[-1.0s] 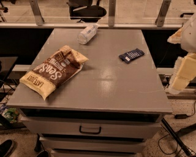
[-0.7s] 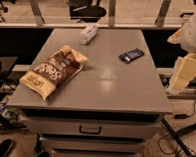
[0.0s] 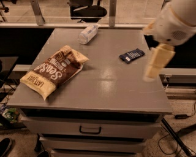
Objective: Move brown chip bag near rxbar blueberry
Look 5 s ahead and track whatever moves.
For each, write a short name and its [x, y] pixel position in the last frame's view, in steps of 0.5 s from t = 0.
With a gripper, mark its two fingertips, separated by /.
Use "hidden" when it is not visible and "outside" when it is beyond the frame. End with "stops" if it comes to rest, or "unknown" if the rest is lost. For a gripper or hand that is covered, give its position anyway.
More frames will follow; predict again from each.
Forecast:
brown chip bag: [53, 71] [53, 71] [53, 71] [53, 71] [53, 71] [54, 70] [58, 68] [69, 59] [84, 51] [94, 49] [98, 50]
robot gripper with yellow fingers: [148, 81]/[146, 77] [123, 76]/[121, 72] [96, 77]/[94, 71] [81, 74]/[80, 67] [72, 73]/[70, 63] [72, 70]/[70, 63] [76, 67]/[74, 63] [86, 57]/[85, 54] [99, 47]/[98, 44] [108, 45]/[107, 43] [111, 47]/[111, 44]

